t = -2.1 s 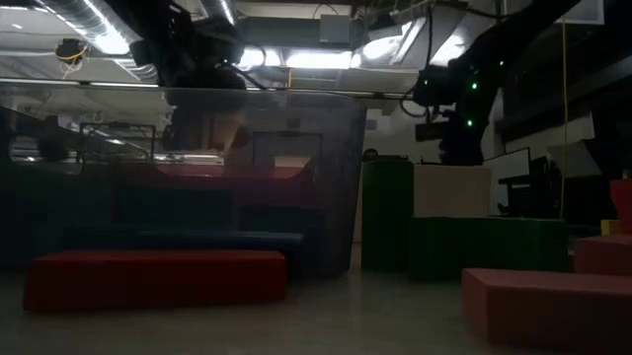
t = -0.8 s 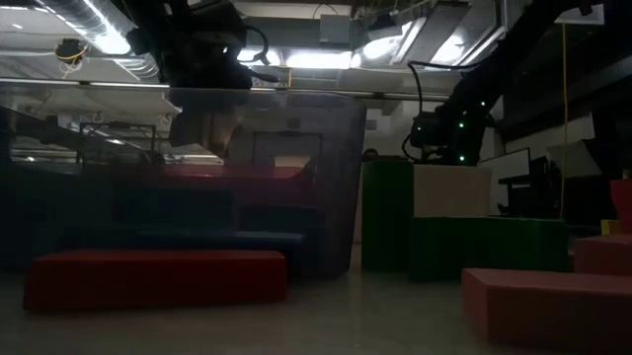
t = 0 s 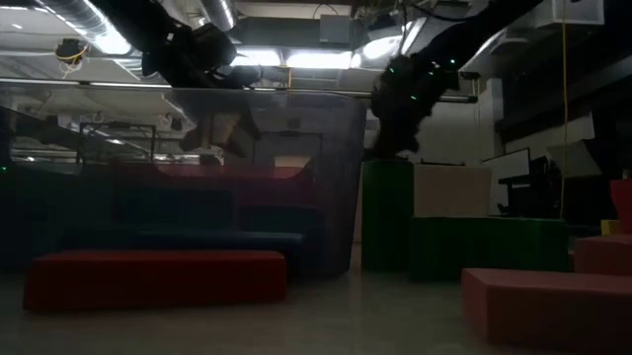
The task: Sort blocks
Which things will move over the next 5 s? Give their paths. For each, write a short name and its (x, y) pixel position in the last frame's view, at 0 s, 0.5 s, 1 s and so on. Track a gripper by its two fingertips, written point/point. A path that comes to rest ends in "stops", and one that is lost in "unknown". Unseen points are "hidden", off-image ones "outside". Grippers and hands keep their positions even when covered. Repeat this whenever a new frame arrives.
robot's left gripper: (246, 155)/(259, 140) (229, 160)/(242, 148) (189, 176)/(205, 169) (154, 183)/(169, 183) (148, 189)/(168, 187) (158, 211)/(178, 209) (160, 209)/(180, 207) (160, 209)/(181, 206) (159, 212)/(179, 210) (161, 215)/(182, 214) (201, 211)/(219, 204)
robot's right gripper: (373, 152)/(376, 157) (286, 135)/(291, 138) (275, 164)/(281, 166) (273, 164)/(284, 168) (272, 164)/(283, 168) (266, 146)/(277, 151) (257, 119)/(267, 128) (259, 117)/(268, 127) (261, 121)/(270, 131) stops

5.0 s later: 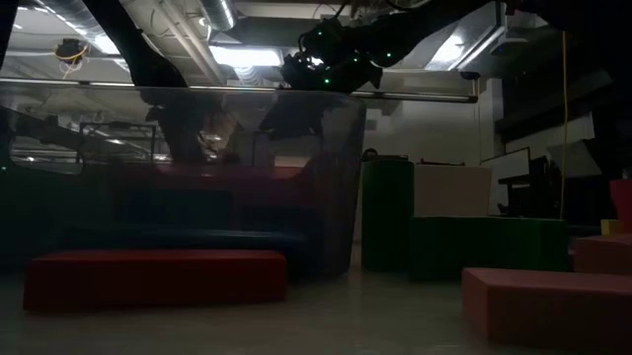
robot's left gripper: (201, 211)/(219, 204) (210, 198)/(226, 193) (189, 191)/(197, 194) (178, 203)/(182, 206) (174, 220)/(177, 224) (185, 185)/(189, 186) (229, 133)/(233, 124) (253, 122)/(252, 110) (255, 130)/(257, 119) (232, 144)/(239, 137) (225, 147)/(230, 140)
robot's right gripper: (261, 121)/(270, 131) (263, 124)/(272, 134) (266, 128)/(275, 138) (266, 128)/(275, 138) (268, 128)/(276, 138) (310, 96)/(320, 105) (395, 143)/(404, 147) (431, 193)/(436, 194) (432, 217)/(436, 216) (425, 216)/(425, 216) (431, 217)/(433, 217)

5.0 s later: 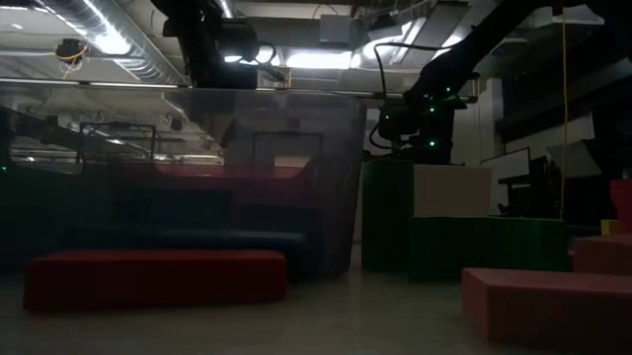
pink rectangular block: hidden hidden hidden hidden hidden (442, 112) (517, 75) hidden hidden hidden hidden
robot's left gripper: (225, 147)/(230, 140) (225, 147)/(231, 140) (225, 147)/(231, 140) (219, 149)/(228, 145) (185, 156)/(199, 153) (175, 157)/(189, 155) (176, 157)/(190, 155) (177, 157)/(191, 155) (174, 158)/(190, 156) (137, 194)/(158, 195) (140, 209)/(162, 208)
robot's right gripper: (431, 217)/(433, 217) (431, 218)/(430, 216) (416, 219)/(414, 217) (415, 223)/(414, 223) (447, 161)/(448, 163) (451, 95)/(453, 100) (547, 57)/(549, 62) outside outside outside outside

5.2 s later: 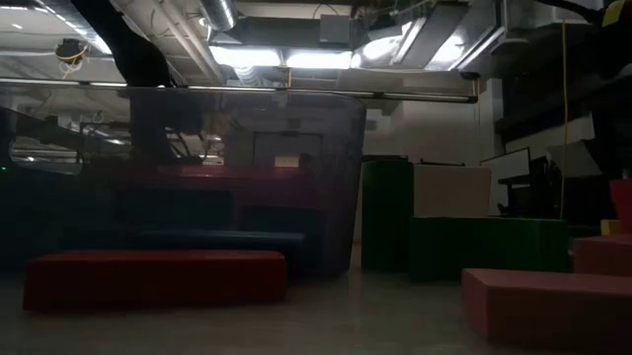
blue block: hidden hidden hidden hidden hidden (153, 68) (123, 123) (135, 196) (143, 215) stops
robot's left gripper: (141, 210)/(162, 209) (142, 225)/(164, 225) (144, 225)/(158, 225) (190, 161)/(201, 155) (205, 69)/(209, 52) (173, 52)/(170, 25) (117, 134)/(110, 108) (126, 155)/(110, 110) (81, 121)/(65, 59) (85, 84)/(73, 51) outside
robot's right gripper: outside outside outside (594, 121)/(598, 136) (466, 143)/(484, 150) (415, 142)/(433, 149) (399, 196)/(417, 201) (406, 217)/(426, 219) (413, 230)/(428, 231) (392, 197)/(401, 200) (304, 118)/(311, 126)

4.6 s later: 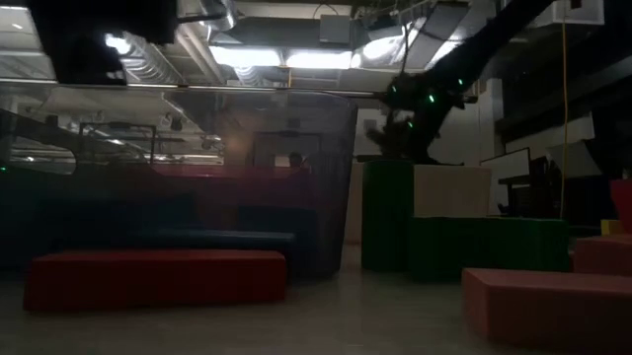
robot's left gripper: (67, 89)/(56, 61) outside outside outside outside outside outside outside outside (64, 54)/(62, 49) (211, 66)/(214, 66)
robot's right gripper: (382, 183)/(391, 188) (293, 117)/(302, 126) (260, 134)/(270, 144) (242, 116)/(249, 130) (222, 103)/(230, 119) (218, 101)/(227, 118) (218, 101)/(227, 118) (215, 96)/(223, 114) (229, 32)/(233, 52) (312, 40)/(321, 51) (383, 106)/(389, 109)

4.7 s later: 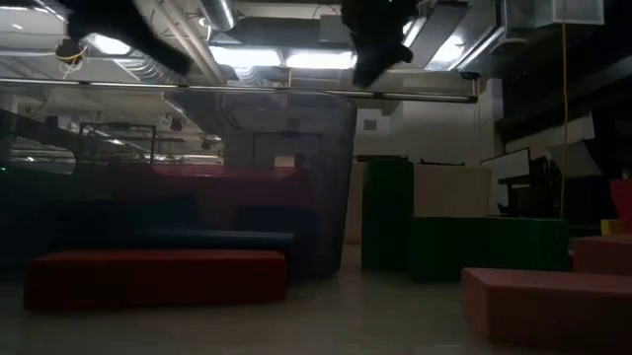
robot's left gripper: (155, 50)/(156, 48) (232, 99)/(234, 99) (248, 162)/(254, 161) (248, 173)/(258, 170) (252, 173)/(261, 168) (255, 172)/(264, 166) (274, 156)/(281, 145) (269, 69)/(270, 53) (155, 36)/(146, 10) outside outside
robot's right gripper: (356, 77)/(364, 81) (393, 121)/(398, 124) (388, 157)/(391, 158) (383, 177)/(387, 177) (395, 197)/(399, 197) (391, 217)/(393, 216) (388, 211)/(390, 211) (373, 138)/(375, 144) (370, 135)/(366, 140) (345, 133)/(350, 139) (314, 120)/(328, 132)

